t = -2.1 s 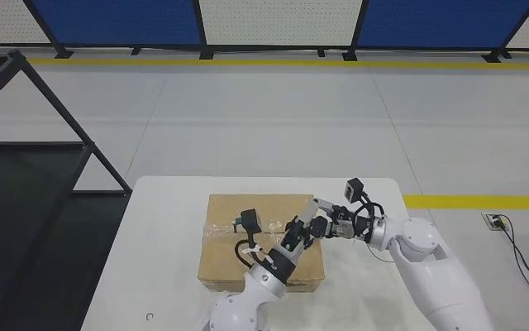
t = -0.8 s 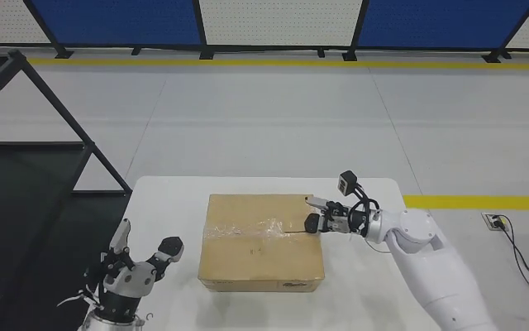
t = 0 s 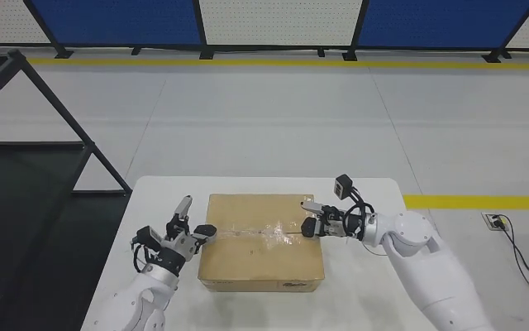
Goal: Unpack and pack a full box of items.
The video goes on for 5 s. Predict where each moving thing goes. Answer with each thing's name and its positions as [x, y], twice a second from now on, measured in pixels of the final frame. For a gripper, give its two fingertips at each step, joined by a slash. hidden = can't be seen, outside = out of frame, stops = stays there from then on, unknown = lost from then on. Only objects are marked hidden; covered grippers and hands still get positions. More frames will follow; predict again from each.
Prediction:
robot's right gripper: [303, 202]/[304, 228] [301, 202]/[302, 227] [303, 199]/[303, 223] [310, 189]/[306, 213] [283, 236]/[314, 213] [271, 260]/[303, 214] [285, 256]/[319, 206] [280, 264]/[293, 221] [275, 256]/[280, 217] [263, 240]/[265, 222] [268, 226]/[268, 226]

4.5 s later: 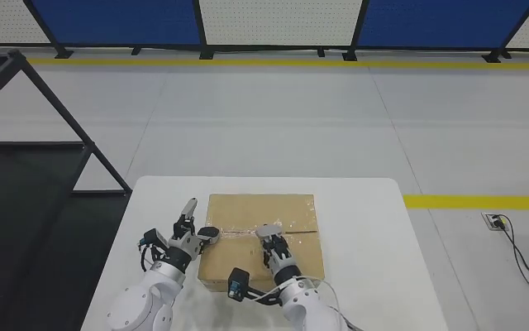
clear packing tape strip: [250, 233] [254, 233] [257, 233] [261, 233] stops
robot's right gripper: [263, 240]/[265, 222] [268, 226]/[268, 226] [296, 215]/[297, 215] [282, 232]/[323, 206] [292, 232]/[343, 208] [273, 238]/[303, 207] [270, 218]/[270, 218] [255, 223]/[256, 223] [246, 223]/[247, 223] [262, 226]/[262, 226] [284, 226]/[285, 226]

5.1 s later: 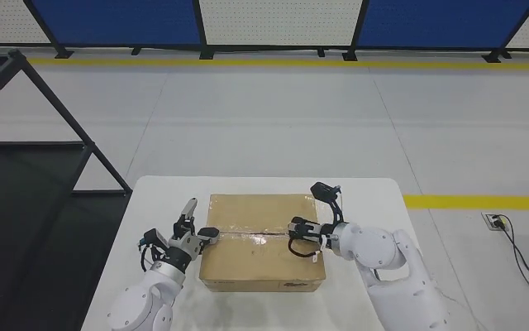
robot's left gripper: [213, 232]/[192, 198] [213, 232]/[192, 198] [213, 232]/[192, 198] [213, 232]/[192, 198] [181, 220]/[136, 197] [162, 223]/[107, 208] [106, 227]/[32, 235] [79, 229]/[50, 232] [94, 231]/[32, 239] [101, 234]/[23, 244] [101, 234]/[23, 244]
robot's right gripper: [289, 225]/[289, 225] [314, 223]/[314, 223] [325, 225]/[325, 225] [324, 222]/[324, 222] [300, 209]/[300, 209] [288, 207]/[309, 211] [231, 214]/[259, 221] [209, 230]/[210, 230] [210, 226]/[211, 226] [230, 226]/[230, 226] [255, 225]/[255, 225]

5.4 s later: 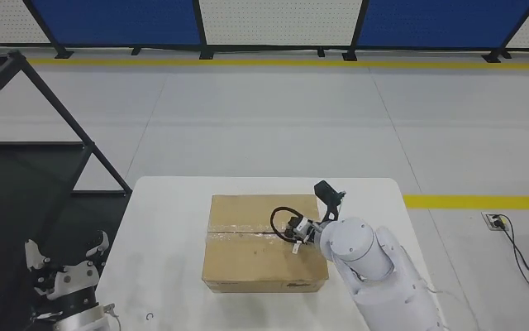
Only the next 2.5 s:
robot's right gripper: [287, 224]/[288, 224] [315, 227]/[315, 227] [324, 217]/[324, 217] [325, 217]/[325, 218] [326, 216]/[326, 216] [346, 192]/[347, 200]

